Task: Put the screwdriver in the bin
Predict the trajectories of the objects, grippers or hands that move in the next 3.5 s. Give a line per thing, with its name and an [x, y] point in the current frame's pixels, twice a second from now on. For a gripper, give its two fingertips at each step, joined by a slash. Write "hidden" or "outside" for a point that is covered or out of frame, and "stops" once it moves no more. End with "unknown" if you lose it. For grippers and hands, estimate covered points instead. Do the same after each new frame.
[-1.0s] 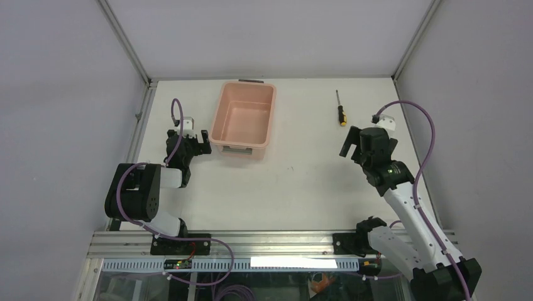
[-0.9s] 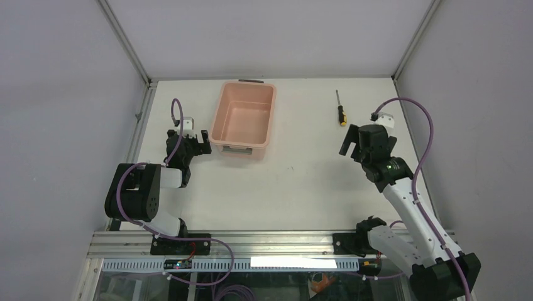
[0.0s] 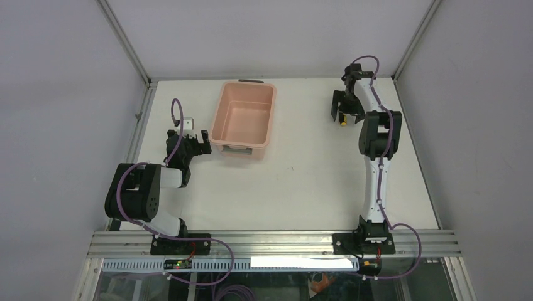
black and yellow screwdriver: [341, 109] [345, 109] [355, 101] [312, 102] [252, 105] hidden [238, 127] [241, 128]
robot's right gripper: [336, 120]/[355, 122] [344, 120]/[347, 120] [354, 111]/[360, 113] [307, 107]/[313, 108] [248, 119]/[254, 118] [248, 141]/[254, 141] [239, 137]/[253, 135] [283, 92]/[309, 90]

